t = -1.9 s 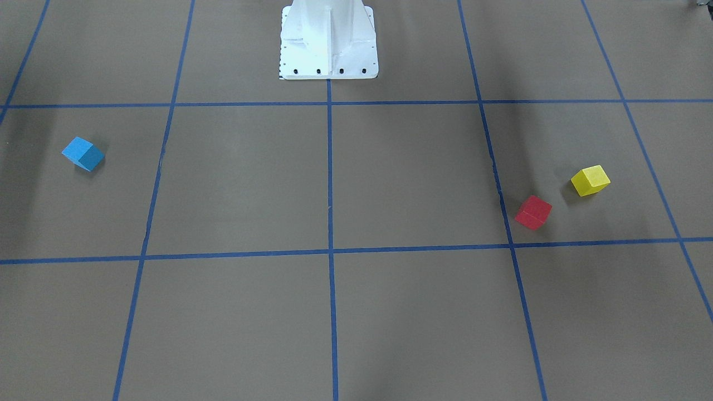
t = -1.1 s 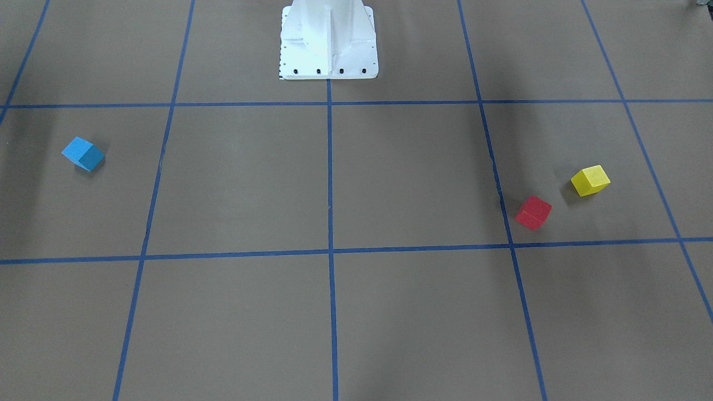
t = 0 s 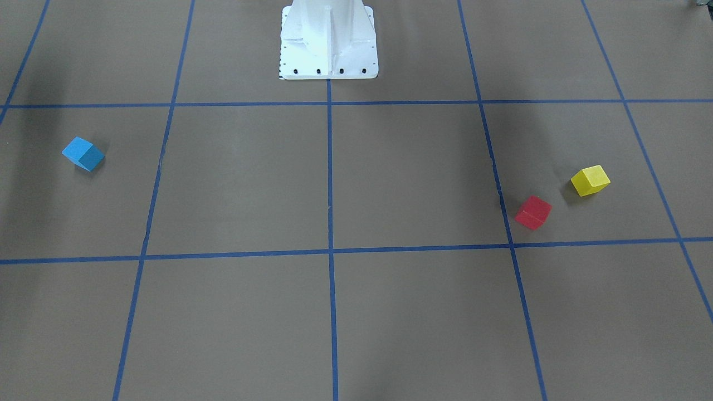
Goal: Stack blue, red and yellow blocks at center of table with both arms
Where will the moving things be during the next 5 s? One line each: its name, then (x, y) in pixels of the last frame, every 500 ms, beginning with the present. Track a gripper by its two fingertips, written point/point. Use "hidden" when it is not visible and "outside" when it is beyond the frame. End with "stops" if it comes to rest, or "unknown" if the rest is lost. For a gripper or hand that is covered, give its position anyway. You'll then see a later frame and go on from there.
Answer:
blue block: (84, 154) (84, 154) (84, 154) (84, 154) (84, 154) (88, 156) (115, 161) (183, 173) (253, 185) (319, 194) (324, 194)
robot's right gripper: outside (11, 135)/outside (71, 145)/(33, 131) (86, 163)/(54, 151) (94, 165)/(61, 153) (93, 164)/(68, 154) (112, 167)/(92, 163) (184, 180)/(162, 182) (287, 197)/(264, 199) (332, 205)/(310, 206) (338, 206)/(316, 207)

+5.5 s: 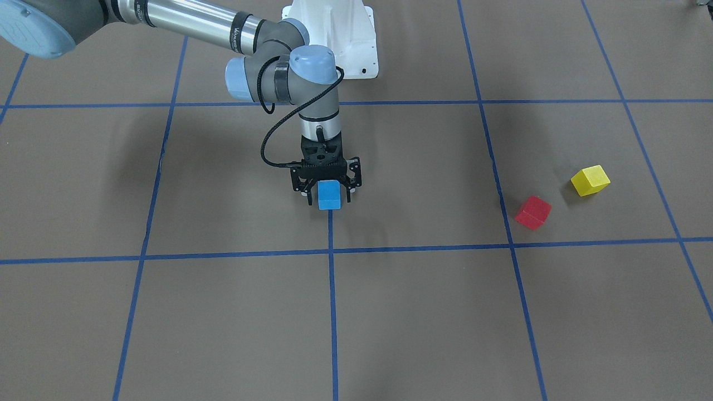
robot's left gripper: outside outside outside (662, 178)/(618, 161) (577, 192)/(535, 180) (556, 204)/(518, 184) (546, 215)/(511, 194) (553, 217)/(518, 196) (561, 224)/(525, 203) (560, 230)/(526, 210) (554, 230)/(527, 214)
robot's right gripper: (345, 204)/(312, 206) (319, 235)/(275, 234) (139, 279)/(78, 284) outside outside stops

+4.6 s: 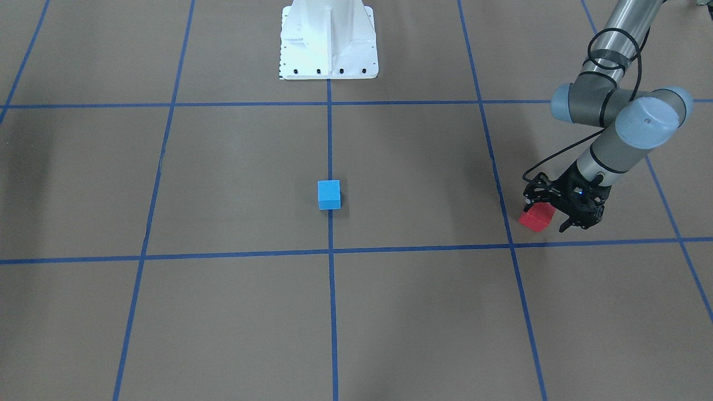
red block: (537, 216) (536, 218) (529, 218) (471, 202) (404, 191) (336, 182) (329, 183) stops
robot's left gripper: (559, 230)/(526, 211) (551, 229)/(528, 216) (541, 228)/(519, 217) (495, 213)/(469, 207) (396, 186)/(369, 184) (341, 187)/(315, 187) stops

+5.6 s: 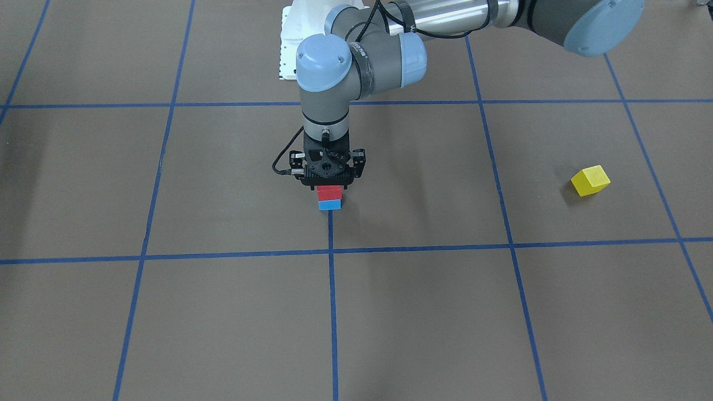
yellow block: (590, 180) (590, 180) (590, 180) (590, 180) (590, 180) (590, 180) (590, 180) (588, 180) (585, 180) (574, 179) (512, 176)
robot's left gripper: (342, 189)/(313, 190) (363, 187)/(321, 182) (499, 176)/(456, 162) (646, 164)/(602, 144) (660, 166)/(619, 149) (639, 164)/(603, 163) (613, 168)/(579, 171) (609, 171)/(575, 174) (597, 177)/(569, 178) (587, 176)/(565, 175) (548, 182)/(522, 180)

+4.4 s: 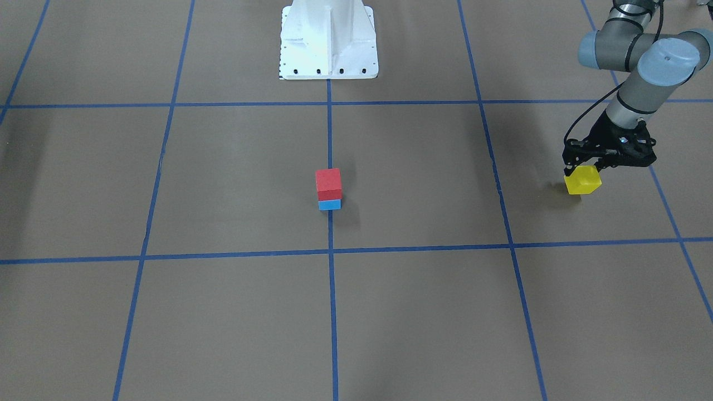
yellow block: (583, 179) (520, 176) (458, 173) (394, 170) (329, 166) (328, 170) (328, 175) stops
robot's left gripper: (588, 177)/(566, 176) (558, 182)/(534, 180) (461, 169)/(434, 165) (363, 161)/(336, 158) (340, 164)/(314, 161) (340, 173)/(314, 171) (341, 175)/(316, 173) (341, 173)/(315, 172) (341, 172)/(314, 171) (341, 170)/(309, 168) (386, 155)/(340, 149)

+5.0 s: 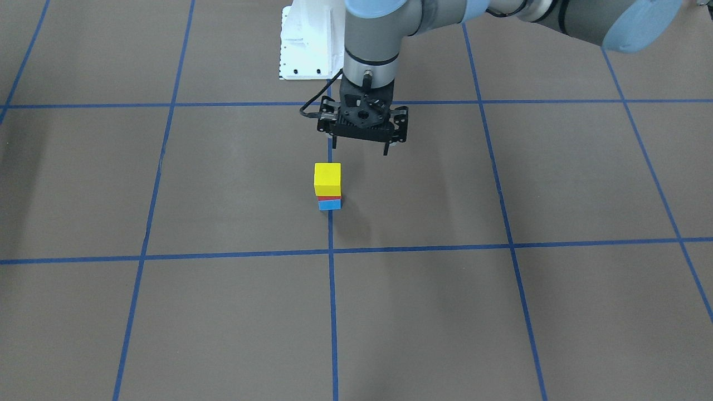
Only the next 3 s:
robot's left gripper: (379, 155)/(333, 149) (553, 170)/(499, 158) outside/(684, 138) outside outside stops

